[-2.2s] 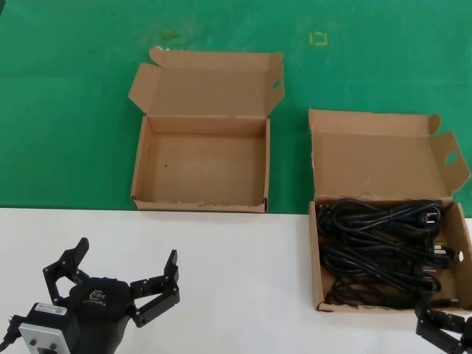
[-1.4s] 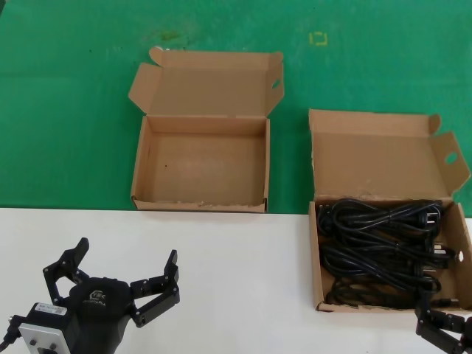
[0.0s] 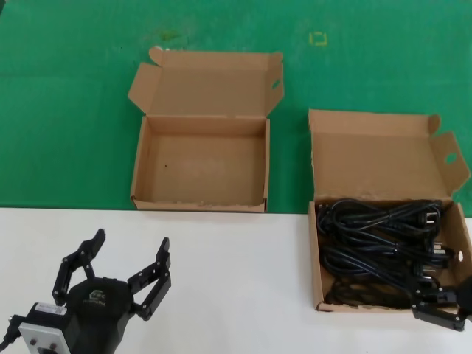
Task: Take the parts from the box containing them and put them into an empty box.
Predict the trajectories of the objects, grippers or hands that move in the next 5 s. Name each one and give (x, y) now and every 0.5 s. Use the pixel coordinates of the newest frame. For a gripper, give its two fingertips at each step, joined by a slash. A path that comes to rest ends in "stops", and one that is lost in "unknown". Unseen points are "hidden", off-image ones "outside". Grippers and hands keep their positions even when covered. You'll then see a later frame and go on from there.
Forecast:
left gripper: (102, 232)/(165, 240) (120, 228)/(152, 232) (131, 229)/(142, 230) stops
right gripper: (408, 275)/(471, 221) (396, 278)/(448, 209) (392, 274)/(420, 201) (388, 264)/(404, 203) (385, 252)/(394, 210) (381, 240)/(384, 218) (376, 231)/(378, 223) (376, 228)/(378, 221) (374, 232)/(376, 217) (365, 241)/(370, 209) (361, 238)/(365, 207)

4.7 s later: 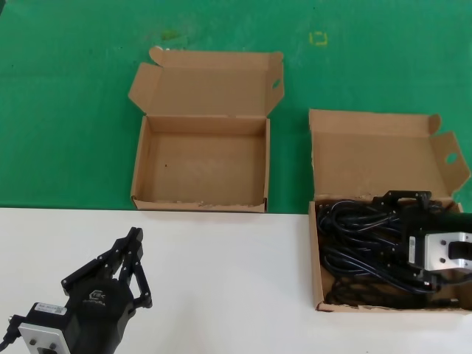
bundled black power cable: (383, 219) (383, 218) (381, 213) (374, 184) (333, 134) (260, 100) (229, 102) (188, 138) (181, 148) stops
left gripper: (134, 229)/(139, 230) (134, 229)/(139, 230) (134, 229)/(139, 230) (134, 229)/(139, 230) (135, 229)/(140, 230) (135, 229)/(140, 230) (135, 229)/(140, 230) (135, 229)/(140, 230) (135, 229)/(140, 230) (133, 229)/(142, 230) (124, 229)/(149, 232)
right gripper: (361, 245)/(367, 206) (361, 234)/(365, 208) (362, 223)/(364, 206) (358, 190)/(360, 178) (320, 139)/(322, 127) (246, 103)/(248, 91) (213, 104)/(216, 92) (203, 115)/(204, 90) (212, 123)/(214, 68) (222, 132)/(228, 56) (224, 151)/(242, 68)

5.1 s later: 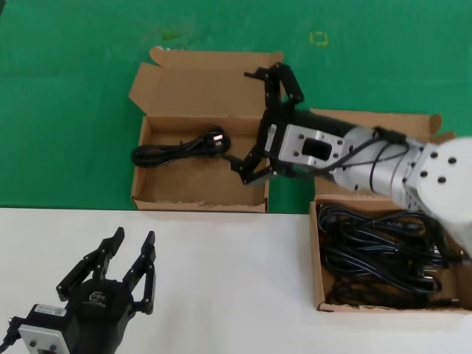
left gripper: (121, 229)/(151, 233) (100, 235)/(163, 243) (86, 243)/(168, 252) (79, 248)/(168, 257) stops
right gripper: (223, 156)/(246, 74) (239, 183)/(283, 114) (274, 209)/(335, 158) (327, 243)/(402, 210) (386, 282)/(463, 257) (412, 291)/(471, 264) stops

